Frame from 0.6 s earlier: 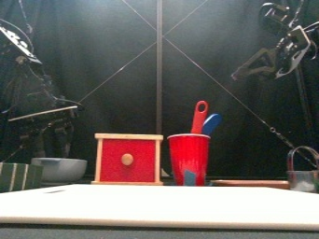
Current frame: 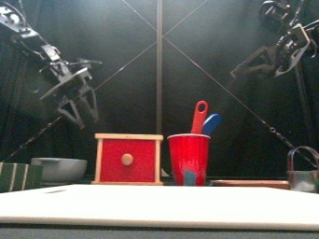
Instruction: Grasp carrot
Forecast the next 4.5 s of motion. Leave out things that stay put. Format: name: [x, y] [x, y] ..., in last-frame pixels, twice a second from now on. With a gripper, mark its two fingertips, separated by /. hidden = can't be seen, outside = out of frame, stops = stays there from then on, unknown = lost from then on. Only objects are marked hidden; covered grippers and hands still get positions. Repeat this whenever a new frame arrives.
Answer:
left gripper: [83, 128]/[96, 121] [95, 97]/[105, 100] [107, 66]/[113, 80] [112, 53]/[117, 71] [112, 53]/[116, 73] [112, 58]/[115, 77] [112, 66]/[115, 84] [113, 70]/[115, 88] [111, 72]/[113, 89] [110, 74]/[112, 91]
right gripper: [231, 73]/[234, 76] [231, 73]/[234, 76] [231, 72]/[233, 75] [231, 72]/[233, 75] [249, 65]/[251, 78] [267, 59]/[268, 82] outside outside outside outside

